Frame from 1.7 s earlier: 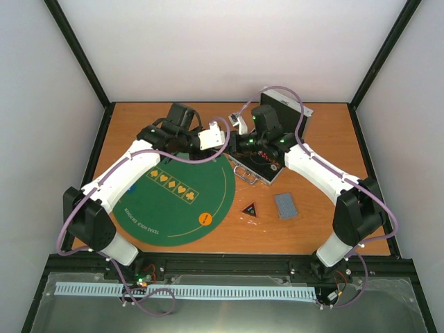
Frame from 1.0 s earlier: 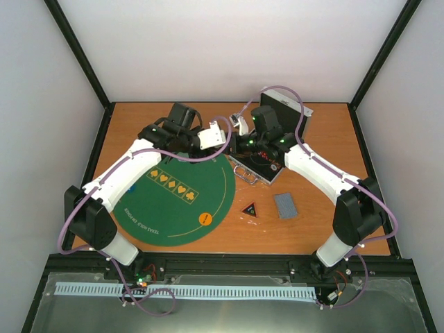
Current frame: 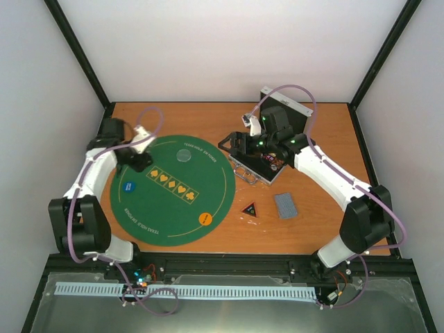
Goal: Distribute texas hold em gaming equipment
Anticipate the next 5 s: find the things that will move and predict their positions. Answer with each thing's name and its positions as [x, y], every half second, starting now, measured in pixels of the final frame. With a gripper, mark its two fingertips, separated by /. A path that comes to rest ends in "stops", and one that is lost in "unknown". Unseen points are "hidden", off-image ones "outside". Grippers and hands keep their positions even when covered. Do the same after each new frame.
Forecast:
robot's left gripper: [144, 157]/[151, 162] [103, 188]/[113, 190] [119, 197]/[128, 200] [129, 197]/[137, 202] [127, 192]/[135, 196] [129, 197]/[137, 201] [128, 195]/[138, 201] [122, 190]/[141, 201] [114, 158]/[135, 170] [122, 153]/[142, 160] [124, 154]/[143, 161]
robot's right gripper: [219, 146]/[236, 149] [221, 149]/[239, 152] [222, 149]/[241, 151] [231, 148]/[250, 147] [244, 148]/[263, 147] [244, 150]/[264, 148] [245, 149]/[265, 148] [247, 150]/[267, 148] [247, 140]/[268, 136] [247, 139]/[260, 134] [251, 141]/[260, 136]

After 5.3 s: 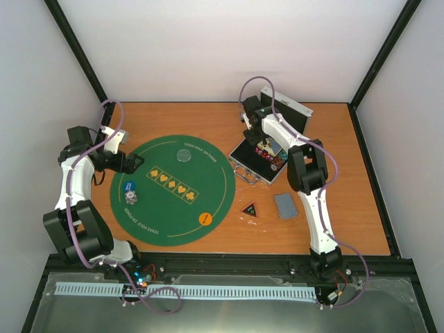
robot's left gripper: [124, 155]/[143, 161] [124, 155]/[143, 161] [124, 156]/[144, 162] [124, 156]/[144, 162] [125, 158]/[144, 163] [162, 136]/[178, 153] [214, 151]/[218, 177] [216, 149]/[219, 166] [216, 154]/[218, 164] [215, 156]/[217, 167] [201, 170]/[203, 180]
robot's right gripper: [252, 142]/[260, 137] [251, 143]/[258, 138] [248, 144]/[255, 138] [250, 143]/[255, 139] [249, 140]/[254, 137] [230, 140]/[234, 139] [215, 161]/[218, 161] [213, 159]/[216, 160] [213, 158]/[216, 158] [212, 160]/[219, 161] [211, 160]/[225, 161]

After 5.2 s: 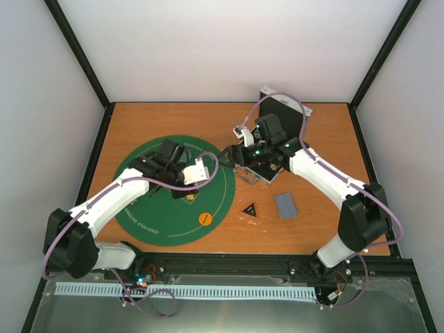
robot's left gripper: [195, 181]/[197, 191] [185, 208]/[187, 218] [188, 219]/[188, 229] [190, 219]/[190, 229] [192, 216]/[190, 230] [193, 208]/[191, 233] [188, 174]/[194, 199] [167, 161]/[181, 180] [168, 163]/[182, 181] stops
robot's right gripper: [215, 161]/[230, 161] [234, 175]/[252, 171] [237, 175]/[257, 171] [239, 172]/[260, 169] [240, 169]/[261, 166] [245, 161]/[269, 156] [264, 164]/[282, 155] [269, 168]/[282, 160] [271, 171]/[282, 163] [270, 173]/[280, 166] [270, 171]/[281, 161]

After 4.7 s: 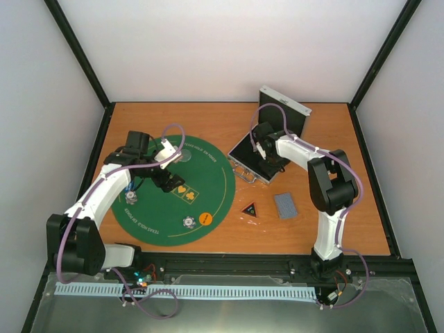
robot's left gripper: [170, 164]/[183, 182] [171, 165]/[184, 183] [171, 168]/[184, 185] [171, 168]/[184, 186] [172, 171]/[184, 188] [171, 171]/[184, 189] [171, 157]/[184, 175] [209, 144]/[215, 172] [217, 153]/[220, 174] [220, 157]/[221, 170] [221, 157]/[222, 169]
robot's right gripper: [270, 173]/[280, 165] [268, 170]/[280, 159] [267, 170]/[279, 159] [266, 170]/[278, 160] [267, 170]/[278, 161] [270, 170]/[277, 165] [263, 147]/[272, 143] [219, 163]/[226, 164] [214, 165]/[219, 167] stops

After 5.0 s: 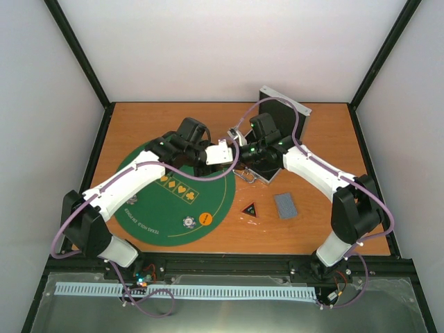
robot's left gripper: [221, 157]/[222, 169] [220, 160]/[221, 172] [212, 172]/[213, 183] [209, 189]/[211, 199] [214, 193]/[215, 202] [217, 196]/[217, 206] [218, 199]/[218, 209] [219, 195]/[218, 214] [209, 160]/[212, 181] [192, 162]/[202, 176] [195, 169]/[203, 180]
robot's right gripper: [213, 163]/[218, 165] [212, 164]/[221, 166] [219, 165]/[233, 169] [234, 159]/[249, 161] [244, 160]/[260, 162] [244, 161]/[261, 163] [244, 161]/[261, 163] [245, 161]/[261, 162] [250, 157]/[267, 158] stops

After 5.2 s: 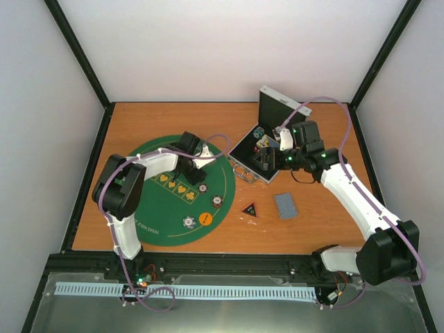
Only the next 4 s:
robot's left gripper: [194, 169]/[202, 179] [191, 172]/[199, 182] [193, 176]/[198, 182] [195, 170]/[200, 177] [197, 170]/[203, 177] [198, 171]/[205, 181] [199, 173]/[204, 180] [199, 169]/[203, 176] [201, 183]/[204, 191]

